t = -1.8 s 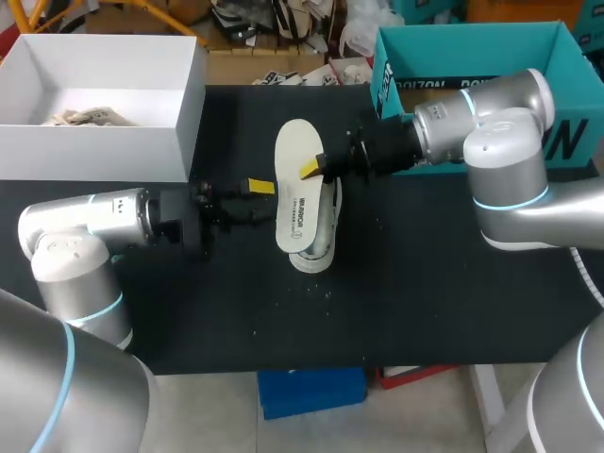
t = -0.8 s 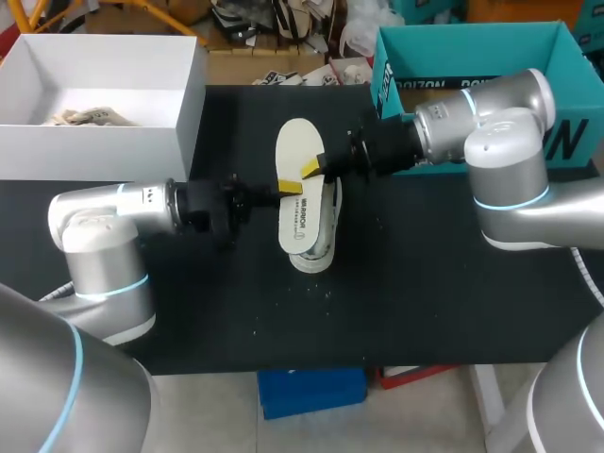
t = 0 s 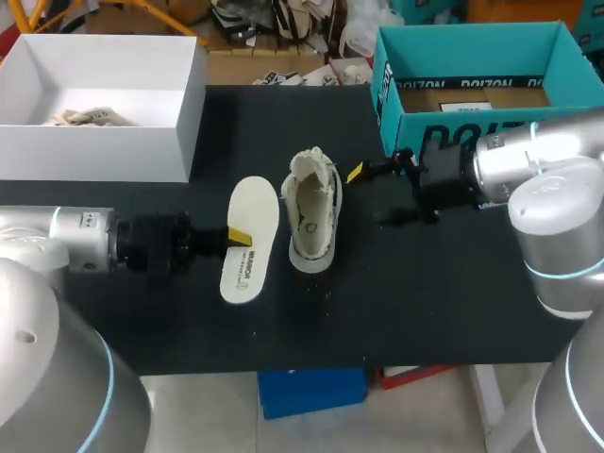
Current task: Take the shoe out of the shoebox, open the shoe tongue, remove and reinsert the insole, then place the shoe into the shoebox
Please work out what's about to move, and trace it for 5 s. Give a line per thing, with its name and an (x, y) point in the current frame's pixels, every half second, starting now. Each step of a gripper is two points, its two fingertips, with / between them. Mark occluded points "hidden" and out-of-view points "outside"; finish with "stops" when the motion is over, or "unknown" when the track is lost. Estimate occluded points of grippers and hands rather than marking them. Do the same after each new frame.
white insole: (251, 238) (226, 257) (218, 273) (226, 282) (244, 275) (267, 260) (286, 247) (297, 235) (305, 223) stops
robot's left gripper: (249, 243)/(249, 245) (219, 269)/(218, 271) (216, 273)/(216, 275) (226, 290)/(225, 292) (246, 278)/(245, 279) (267, 265)/(265, 266) (288, 250)/(286, 252) (295, 241)/(294, 243) (306, 229)/(305, 230) (314, 216)/(309, 220) (318, 223)/(289, 245)
robot's right gripper: (349, 183)/(371, 217) (383, 193)/(411, 230) (385, 194)/(417, 230) (393, 198)/(426, 232) (400, 204)/(433, 236) stops

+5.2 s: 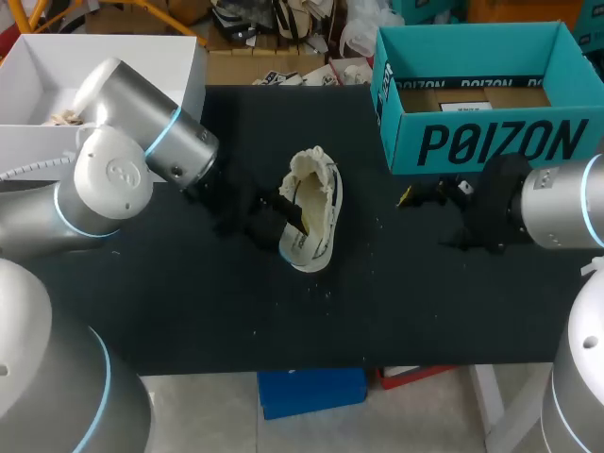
robot's left gripper: (309, 234)/(287, 250) (299, 238)/(297, 240) (301, 229)/(299, 232) (309, 220)/(306, 222) (315, 211)/(290, 236) (304, 222)/(296, 229) (307, 228)/(306, 229) (310, 228)/(304, 231) (314, 211)/(282, 226) (311, 230)/(309, 231) (314, 237)/(314, 237)

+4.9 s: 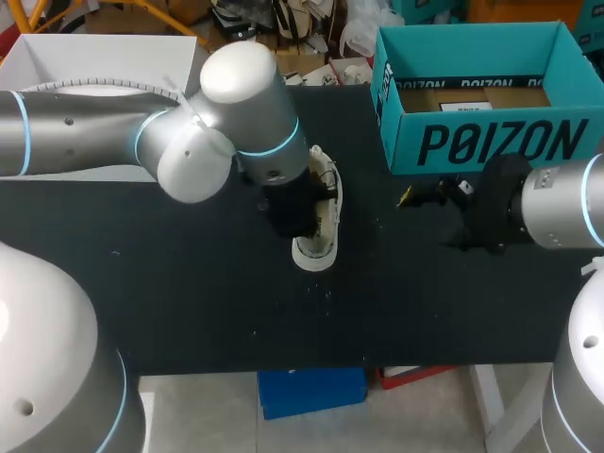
robot's left gripper: (313, 235)/(313, 235) (314, 229)/(314, 229) (308, 236)/(308, 236) (312, 242)/(312, 242) (314, 226)/(314, 226) (270, 202)/(269, 202) (260, 161)/(260, 161) (297, 156)/(297, 156) (299, 188)/(299, 188) (281, 161)/(281, 161) (313, 168)/(313, 168)

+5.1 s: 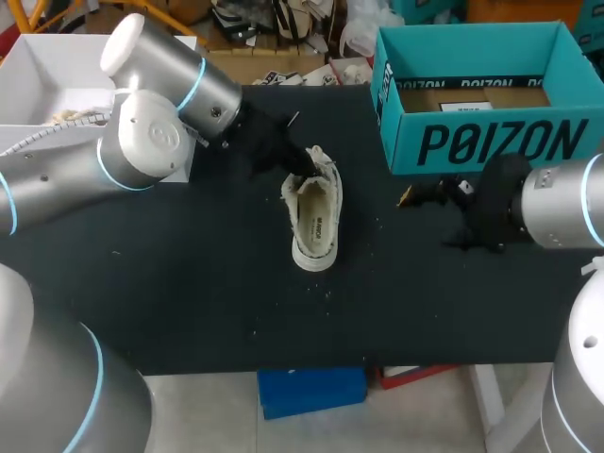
white insole: (313, 212) (313, 212) (313, 212) (313, 212) (313, 212) (314, 212) (312, 206) (302, 187) (298, 185) (296, 179) (267, 148)
beige canvas shoe: (313, 208) (313, 208) (313, 208) (313, 208) (313, 208) (314, 207) (312, 201) (300, 181) (295, 179) (292, 174) (262, 142)
robot's left gripper: (317, 172)/(317, 172) (301, 183)/(301, 183) (279, 178)/(262, 188) (293, 190)/(272, 197) (295, 205)/(274, 208) (298, 211)/(286, 212) (299, 203)/(297, 203) (283, 183)/(281, 183) (280, 182)/(278, 183) (280, 181)/(278, 182) (246, 144)/(245, 145)

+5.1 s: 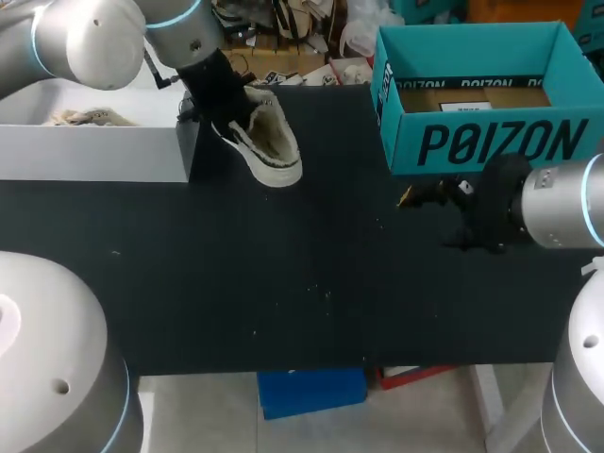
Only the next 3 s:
beige canvas shoe: (255, 135) (223, 113) (185, 91) (123, 62) (90, 48) (92, 55) (102, 70)
robot's left gripper: (240, 138)/(239, 139) (206, 117)/(205, 118) (169, 98)/(168, 100) (110, 71)/(110, 72) (79, 56)/(78, 57) (97, 68)/(97, 69) (109, 87)/(109, 89)

